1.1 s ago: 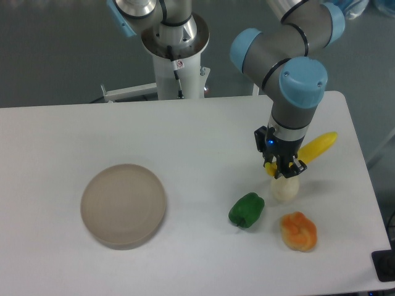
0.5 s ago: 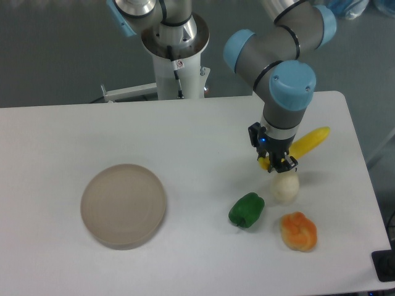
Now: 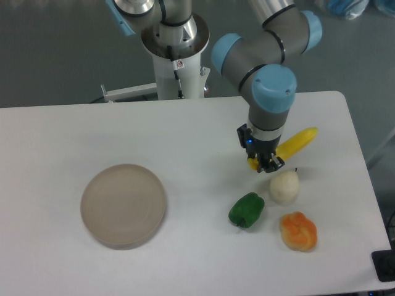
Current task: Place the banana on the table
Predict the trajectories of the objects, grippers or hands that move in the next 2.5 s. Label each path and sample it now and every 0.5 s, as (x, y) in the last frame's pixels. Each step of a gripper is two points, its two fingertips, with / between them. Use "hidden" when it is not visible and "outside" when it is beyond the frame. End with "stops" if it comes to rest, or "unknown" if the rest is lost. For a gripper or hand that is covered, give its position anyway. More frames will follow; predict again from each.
yellow banana: (284, 149) (244, 163) (223, 180) (223, 186) stops
gripper: (257, 168)/(257, 168) (211, 181)/(211, 181) (212, 207)/(189, 193) (216, 205)/(187, 188) (244, 193)/(212, 177) (271, 177)/(244, 155)

